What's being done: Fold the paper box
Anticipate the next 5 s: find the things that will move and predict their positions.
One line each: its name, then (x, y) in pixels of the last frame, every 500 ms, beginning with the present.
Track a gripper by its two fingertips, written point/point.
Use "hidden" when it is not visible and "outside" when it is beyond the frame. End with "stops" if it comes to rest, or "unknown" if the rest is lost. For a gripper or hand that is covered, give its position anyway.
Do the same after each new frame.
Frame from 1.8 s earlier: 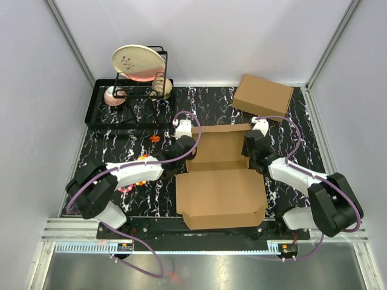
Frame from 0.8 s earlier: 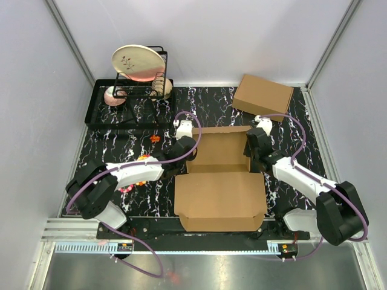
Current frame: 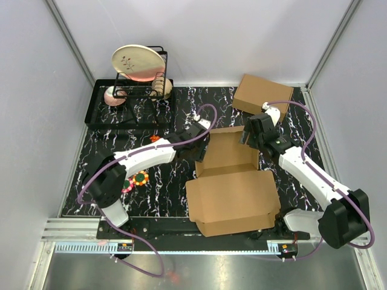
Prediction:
open brown cardboard box: (232, 182) (232, 182) (227, 182) (220, 186) (215, 188) (215, 187) (215, 180) (217, 171) (215, 172) (214, 174) (214, 175)
left gripper: (201, 161)/(197, 158) (203, 160)/(198, 157) (198, 166)/(194, 163) (195, 164)/(192, 161) (195, 161)/(191, 158) (195, 159)/(191, 157) (192, 158)/(188, 157) (189, 162)/(185, 161) (190, 167)/(186, 166) (190, 168)/(186, 167) (185, 162)/(181, 158)
right gripper: (242, 143)/(254, 147) (239, 140)/(252, 144) (240, 148)/(253, 151) (240, 152)/(253, 155) (239, 153)/(253, 157) (239, 154)/(252, 158) (236, 144)/(250, 150) (235, 134)/(249, 142) (237, 132)/(251, 140) (238, 134)/(250, 143) (238, 135)/(251, 144)

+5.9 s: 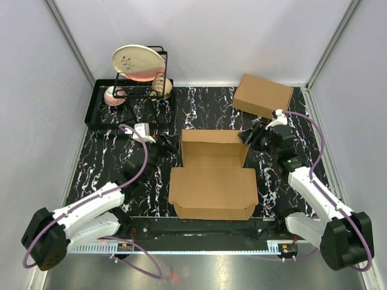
left gripper: (176, 152)/(171, 144) (177, 148)/(186, 134) (173, 147)/(185, 133) (171, 148)/(181, 133) (169, 145)/(179, 129) (167, 141)/(177, 124) (172, 162)/(175, 150) (177, 181)/(175, 172) (180, 174)/(179, 164) (171, 176)/(169, 163) (164, 177)/(162, 163)
right gripper: (239, 135)/(251, 146) (239, 135)/(251, 146) (239, 135)/(251, 146) (240, 135)/(251, 146) (243, 131)/(255, 142) (247, 125)/(259, 138) (245, 130)/(256, 139) (240, 136)/(251, 139) (212, 147)/(226, 152) (202, 147)/(223, 150) (197, 142)/(221, 140)

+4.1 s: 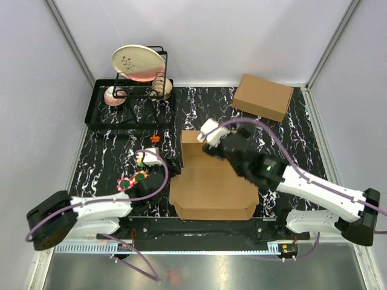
open brown cardboard box: (214, 176) (214, 176) (214, 176) (215, 175) (207, 160) (198, 141) (194, 142) (194, 156) (194, 161) (194, 161) (191, 146)
left gripper: (180, 173)/(178, 162) (168, 176)/(167, 163) (164, 177)/(162, 163) (163, 178)/(162, 164) (153, 170)/(150, 152) (140, 159)/(136, 138) (141, 157)/(138, 135) (150, 159)/(148, 137) (152, 161)/(151, 139) (149, 161)/(148, 139) (149, 162)/(146, 142)
right gripper: (206, 149)/(220, 156) (201, 147)/(224, 148) (196, 141)/(219, 138) (203, 139)/(215, 135) (218, 131)/(225, 130) (233, 121)/(239, 123) (240, 124)/(247, 127) (240, 135)/(251, 137) (230, 136)/(240, 136) (216, 139)/(223, 139) (216, 142)/(221, 143)

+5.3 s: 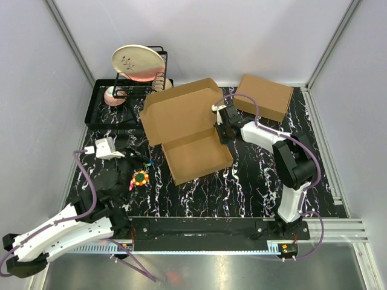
open brown cardboard box: (187, 130) (207, 128) (220, 132) stops
rainbow flower toy: (145, 161) (145, 161) hidden hidden hidden (145, 161) (148, 155) (153, 145) (177, 149) (199, 163) (197, 160)
left gripper: (150, 162)/(146, 145) (176, 164)/(171, 149) (173, 162)/(169, 149) (168, 158)/(163, 141) (159, 159)/(154, 142) (148, 163)/(148, 151) (146, 165)/(149, 154) (150, 159)/(150, 148) (174, 157)/(175, 145) (183, 152)/(189, 141) (159, 137)/(164, 126)
right gripper: (221, 141)/(225, 143) (234, 152)/(238, 152) (243, 159)/(248, 159) (241, 156)/(248, 157) (237, 148)/(247, 151) (234, 147)/(243, 154) (231, 151)/(240, 160) (233, 148)/(242, 158) (239, 143)/(247, 155) (246, 140)/(255, 149) (251, 134)/(261, 139)

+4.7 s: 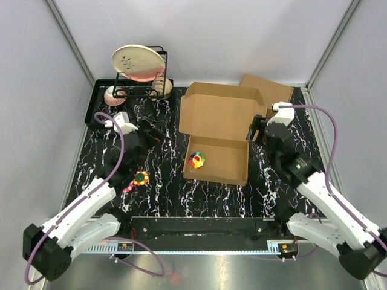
open brown cardboard box: (221, 132) (221, 132) (221, 132) (221, 132) (220, 131) (218, 132) (215, 135) (211, 139) (208, 146) (207, 149) (207, 151)
rainbow flower toy: (197, 160) (197, 160) (197, 160) (197, 160) (196, 160) (194, 160) (190, 162) (187, 167) (184, 174) (183, 177) (183, 179)
cream and pink plate: (138, 63) (138, 63) (138, 63) (138, 63) (138, 63) (139, 61) (142, 58) (145, 55) stops
left gripper: (158, 142)/(166, 132) (160, 133)/(163, 120) (158, 127)/(167, 113) (157, 125)/(170, 109) (159, 123)/(171, 108) (162, 120)/(175, 107) (163, 122)/(177, 109) (164, 127)/(178, 113) (164, 130)/(178, 117) stops
right gripper: (249, 138)/(259, 143) (253, 130)/(263, 135) (260, 122)/(268, 133) (260, 112)/(268, 126) (257, 108)/(267, 122) (256, 111)/(266, 124) (253, 115)/(265, 128) (251, 119)/(265, 132) (247, 122)/(264, 136) (246, 124)/(263, 137) (245, 124)/(262, 137)

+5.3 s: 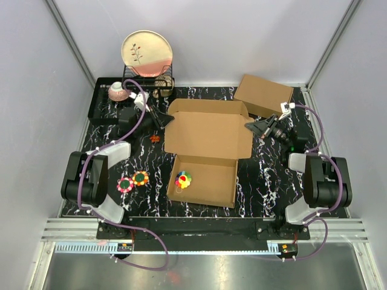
open brown cardboard box: (207, 151) (209, 153) (212, 157) (213, 157) (215, 154) (214, 147) (212, 154) (212, 163) (211, 166) (208, 160) (204, 150)
rainbow flower toy: (183, 180) (187, 182) (190, 187) (191, 186) (192, 183) (195, 175) (194, 181) (194, 190) (192, 192) (186, 184) (181, 175)
left gripper: (163, 128)/(175, 118) (169, 133)/(179, 123) (174, 145)/(180, 129) (178, 148)/(181, 129) (181, 145)/(183, 126) (181, 142)/(181, 120) (180, 148)/(180, 127) (180, 157)/(179, 135) (179, 160)/(178, 137) (178, 151)/(176, 128) (175, 143)/(173, 121)
right gripper: (244, 124)/(262, 137) (244, 126)/(255, 140) (246, 130)/(251, 147) (246, 130)/(247, 148) (246, 128)/(243, 145) (245, 124)/(241, 140) (244, 132)/(240, 148) (244, 140)/(238, 157) (241, 143)/(236, 161) (235, 139)/(232, 156) (236, 126)/(233, 145)

